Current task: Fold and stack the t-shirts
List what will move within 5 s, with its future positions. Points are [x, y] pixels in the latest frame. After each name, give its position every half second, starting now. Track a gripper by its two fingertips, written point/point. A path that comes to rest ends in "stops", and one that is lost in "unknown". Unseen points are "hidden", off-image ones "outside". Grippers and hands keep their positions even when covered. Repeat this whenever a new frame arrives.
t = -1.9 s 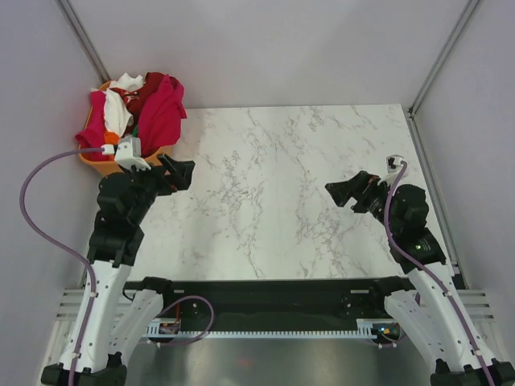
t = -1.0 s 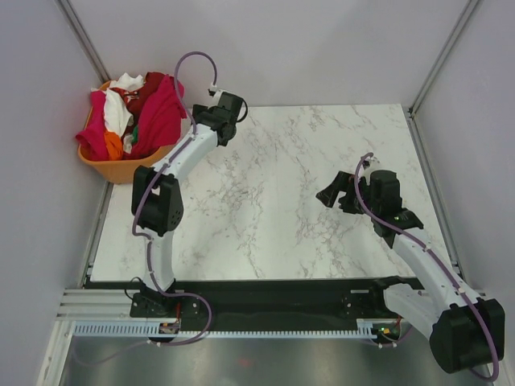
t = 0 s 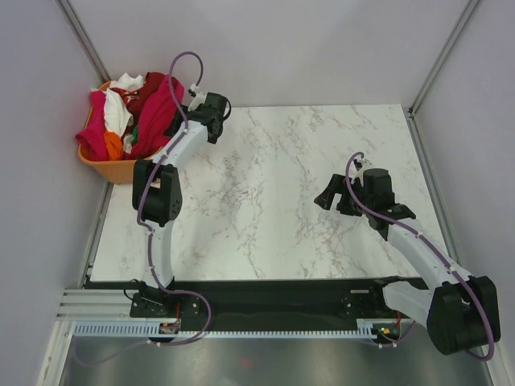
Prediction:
crimson t-shirt: [159, 117] [153, 112] [111, 93] [88, 85] [189, 129] [233, 233] [232, 238] [232, 238] [232, 238] [230, 237] [263, 220]
robot's left gripper: [165, 135]/[176, 137] [161, 114]/[161, 114] [69, 50]/[69, 50] outside [187, 29]/[188, 29] [203, 218]/[226, 209] [201, 226]/[224, 216] [195, 226]/[219, 217] [194, 226]/[217, 218] [200, 228]/[223, 223] [228, 247]/[256, 254]
robot's right gripper: [316, 200]/[336, 205] [315, 201]/[336, 205] [311, 206]/[331, 210] [309, 205]/[329, 209] [347, 142]/[375, 149] [344, 180]/[372, 187] [285, 233]/[304, 228] [253, 264]/[268, 255] [249, 266]/[260, 259] [260, 252]/[260, 252] [325, 174]/[325, 174]

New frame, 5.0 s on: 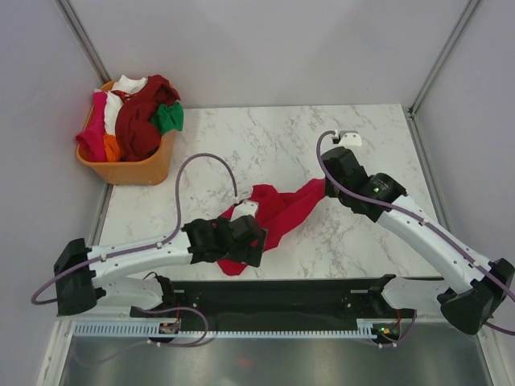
crimson t-shirt: [266, 219] [285, 216] [330, 147] [279, 177] [274, 199] [290, 201] [290, 201] [290, 201] [290, 201] [290, 201] [292, 197]
robot's left gripper: [231, 248]/[258, 256] [242, 239]/[270, 247] [223, 210]/[250, 210] [221, 207]/[248, 206] [195, 202]/[224, 200] [216, 210]/[246, 214] [213, 203]/[241, 201] [142, 217]/[167, 203] [138, 226]/[164, 212] [138, 226]/[164, 212] [142, 224]/[167, 212]
robot's right gripper: [331, 181]/[331, 181] [340, 170]/[340, 170] [273, 59]/[273, 59] [316, 93]/[316, 93] [316, 102]/[316, 102] [317, 146]/[342, 151] [283, 173]/[310, 170] [217, 228]/[236, 209] [208, 236]/[224, 217] [217, 224]/[224, 216] [223, 216]/[223, 216]

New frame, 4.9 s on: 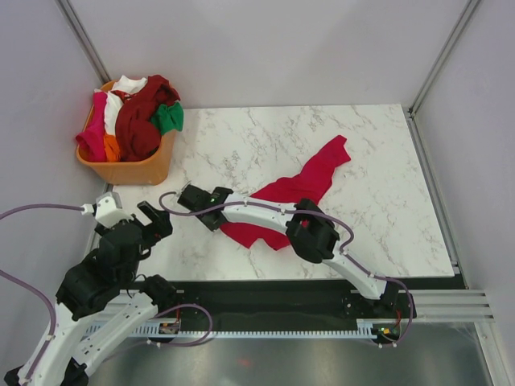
crimson t-shirt: [290, 201] [300, 187] [312, 182] [320, 184] [320, 184] [320, 184] [306, 182] [295, 194] [291, 215] [290, 216] [290, 207]
robot's left gripper: [140, 225]/[166, 211] [162, 208]/[190, 198] [213, 202]/[240, 197] [237, 198]/[258, 194] [235, 198]/[252, 194] [243, 196]/[244, 195] [232, 175]/[232, 175] [160, 169]/[160, 169] [169, 155]/[169, 155] [190, 121]/[214, 112] [179, 133]/[205, 123]
robot's right gripper: [219, 221]/[219, 221] [321, 109]/[321, 109] [346, 174]/[346, 174] [358, 185]/[358, 185] [358, 185]/[358, 185] [358, 184]/[358, 184] [372, 158]/[372, 158] [465, 183]/[465, 183] [431, 127]/[431, 127] [332, 94]/[358, 100] [344, 104]/[372, 111]

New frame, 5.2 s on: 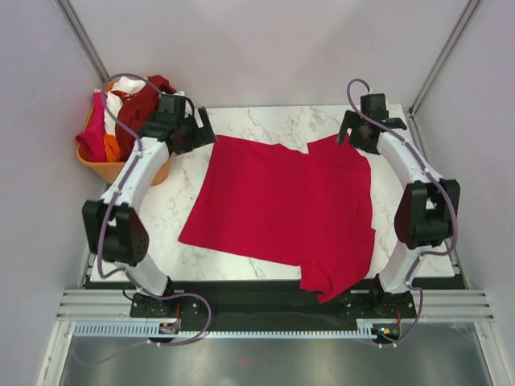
crimson t-shirt: [290, 207] [291, 202] [293, 195] [295, 189] stops
robot's left gripper: [193, 148]/[216, 140] [221, 149]/[241, 142] [215, 146]/[233, 138] [206, 144]/[224, 134] [190, 141]/[212, 130] [188, 235]/[211, 226] [191, 241]/[209, 232] [203, 234]/[203, 234] stops
robot's right gripper: [341, 143]/[366, 150] [338, 162]/[360, 168] [336, 147]/[356, 154] [331, 130]/[351, 138] [344, 115]/[367, 123] [343, 185]/[369, 195] [344, 198]/[369, 208] [344, 209]/[369, 221] [330, 257]/[350, 273] [339, 243]/[359, 257] [347, 253]/[353, 257]

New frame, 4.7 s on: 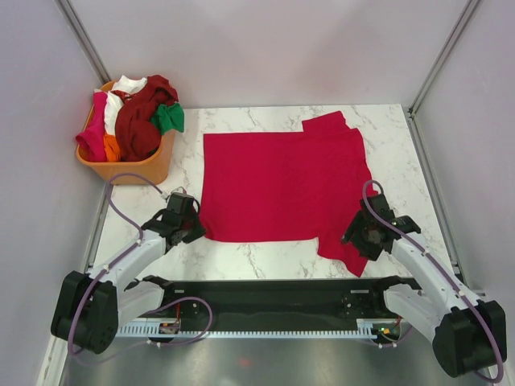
crimson t-shirt: [295, 189] [295, 189] [295, 189] [294, 188] [292, 186] [288, 182] [286, 177] [286, 172] [288, 168] stops
robot's left gripper: [204, 232]/[204, 232] [204, 232]/[204, 232] [204, 232]/[204, 232] [204, 232]/[204, 232] [200, 232]/[200, 232] [198, 221]/[198, 221] [197, 213]/[197, 213] [198, 204]/[198, 204] [201, 180]/[201, 180] [202, 171]/[202, 171] [186, 169]/[206, 159]
robot's right gripper: [342, 243]/[358, 254] [343, 251]/[354, 258] [337, 256]/[351, 262] [340, 259]/[340, 259] [347, 251]/[347, 251] [347, 223]/[347, 223] [343, 204]/[343, 204] [342, 188]/[342, 188] [337, 166]/[337, 166] [332, 155]/[336, 156] [334, 136]/[359, 140]

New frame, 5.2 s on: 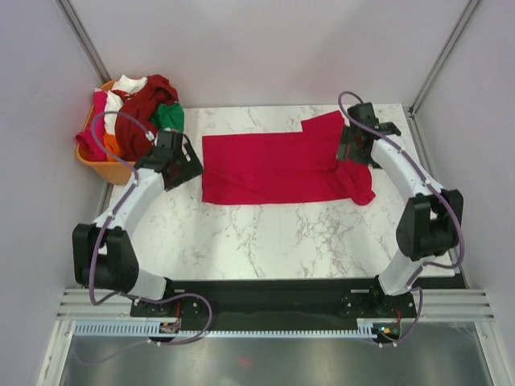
crimson t-shirt: [290, 166] [290, 166] [290, 166] [273, 172] [266, 176] stops
robot's left gripper: [179, 184]/[200, 173] [194, 207]/[212, 197] [209, 198]/[209, 198] [185, 206]/[185, 206] [187, 221]/[187, 221] stops
robot's right gripper: [346, 161]/[373, 167] [342, 187]/[369, 193] [342, 186]/[369, 192] [339, 210]/[364, 216] [321, 201]/[344, 202] [338, 186]/[338, 186] [348, 181]/[372, 181] [339, 185]/[364, 191] [358, 205]/[365, 214] [343, 198]/[349, 210] [347, 198]/[347, 199]

